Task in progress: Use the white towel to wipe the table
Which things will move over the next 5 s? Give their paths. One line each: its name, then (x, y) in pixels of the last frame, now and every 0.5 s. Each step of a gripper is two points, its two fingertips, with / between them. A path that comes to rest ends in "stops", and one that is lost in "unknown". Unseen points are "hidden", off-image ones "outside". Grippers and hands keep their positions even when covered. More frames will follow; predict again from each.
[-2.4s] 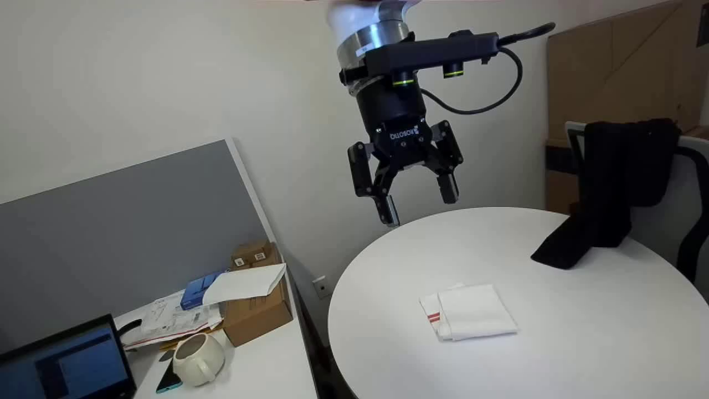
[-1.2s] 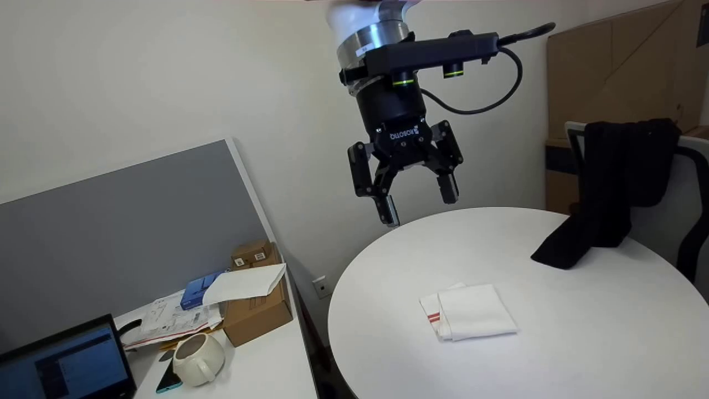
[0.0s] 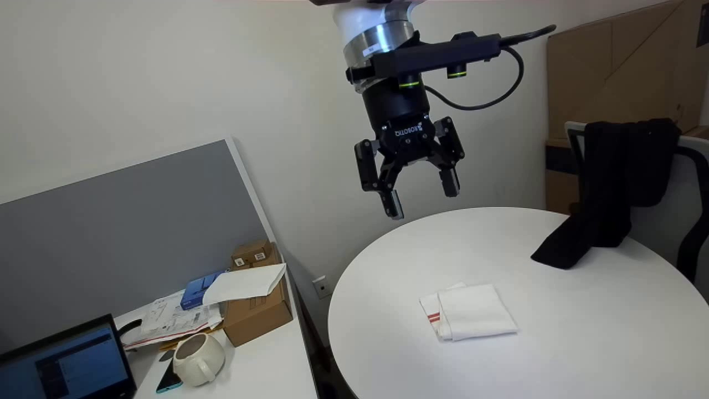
gripper: (451, 195)/(401, 217) (461, 187)/(419, 206) (467, 194)/(433, 214) (477, 214)/(450, 234) (472, 232)/(449, 251) (464, 257)/(441, 277) (465, 271)/(444, 291) (470, 280)/(449, 301) (485, 295)/(463, 316) (482, 307)/(469, 320) (473, 313)/(471, 314)

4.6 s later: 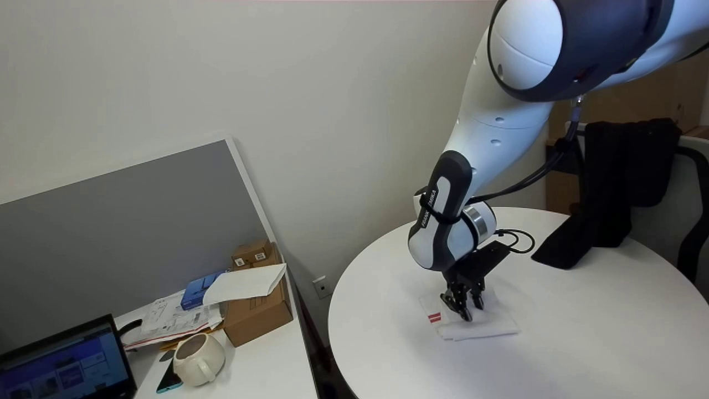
white towel with red stripes: (469, 311) (468, 314) (461, 315) (466, 294) (509, 272) (521, 285) (525, 314) (518, 333) (524, 334) (569, 334) (567, 339)
gripper: (480, 308)/(469, 319) (471, 314)/(471, 315) (464, 315)/(463, 315) (470, 296)/(469, 297) (515, 271)/(514, 271) (532, 281)/(531, 282) (530, 314)/(529, 314) (522, 335)/(521, 336) (519, 334)/(518, 335) (573, 332)/(572, 332) (612, 337)/(610, 338)

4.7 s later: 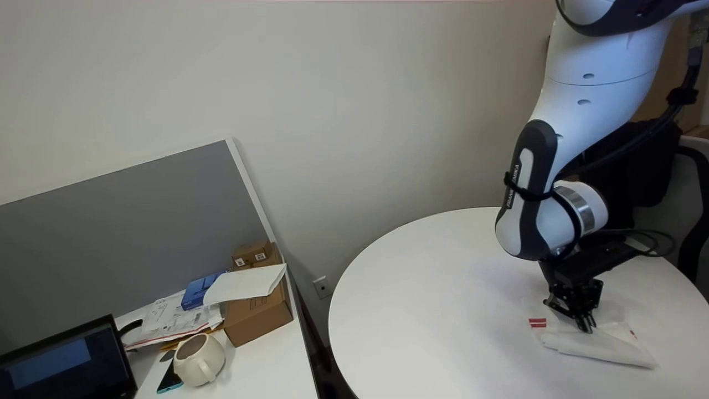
white towel with red stripes: (588, 335) (556, 341) (522, 343) (493, 316) (517, 304) (577, 335) (614, 361) (610, 344) (579, 322) (533, 333) (495, 345)
gripper: (591, 330)/(589, 331) (604, 343)/(603, 344) (521, 338)/(520, 339) (488, 310)/(487, 311) (518, 304)/(517, 304) (591, 326)/(589, 326) (619, 364)/(617, 365) (623, 339)/(622, 340) (571, 303)/(569, 304) (522, 313)/(521, 313) (486, 347)/(485, 348)

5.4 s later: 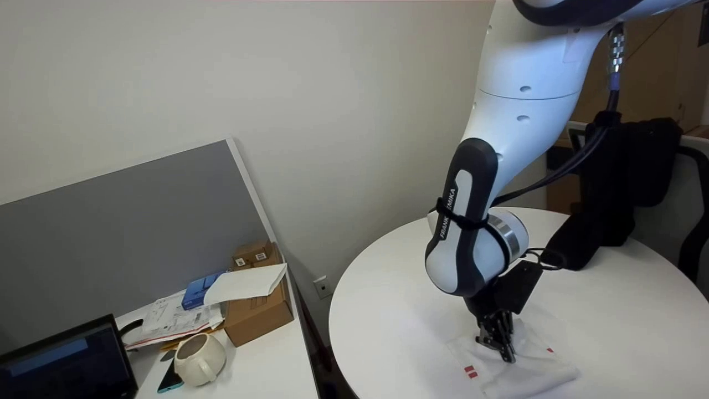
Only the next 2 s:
white towel with red stripes: (511, 364) (570, 328) (586, 326) stops
gripper: (510, 359)/(509, 360) (572, 318)/(572, 319) (602, 304)/(592, 314) (573, 285)/(548, 306) (506, 261)/(474, 282)

